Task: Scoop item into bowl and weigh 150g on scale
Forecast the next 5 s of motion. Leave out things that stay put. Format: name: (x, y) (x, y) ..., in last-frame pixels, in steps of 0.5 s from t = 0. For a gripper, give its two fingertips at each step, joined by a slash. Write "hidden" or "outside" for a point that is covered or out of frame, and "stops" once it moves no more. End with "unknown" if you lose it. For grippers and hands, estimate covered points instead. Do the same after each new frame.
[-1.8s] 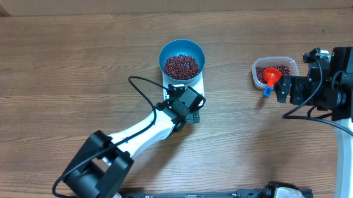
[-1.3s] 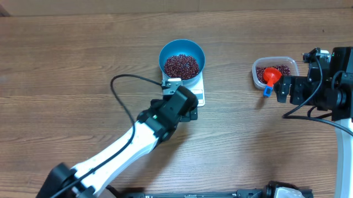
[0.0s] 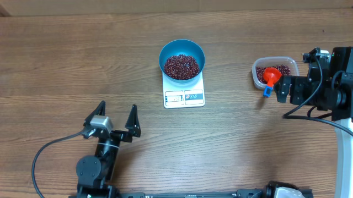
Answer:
robot's left gripper: (105, 102)/(134, 106) (98, 109)/(128, 111) (93, 116)/(123, 115) stops
robot's right gripper: (276, 87)/(308, 89) (276, 87)/(308, 89) (276, 87)/(308, 89) (276, 87)/(308, 89) (276, 87)/(308, 89) (276, 87)/(308, 89) (276, 87)/(308, 89) (276, 87)/(308, 89) (279, 79)/(312, 79) (268, 75)/(303, 66) (256, 94)/(289, 81)

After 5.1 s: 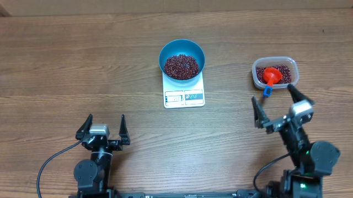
robot's right gripper: (254, 98)/(287, 86) (250, 111)/(281, 100) (250, 113)/(281, 105) (256, 110)/(285, 109) (250, 113)/(279, 108) stops

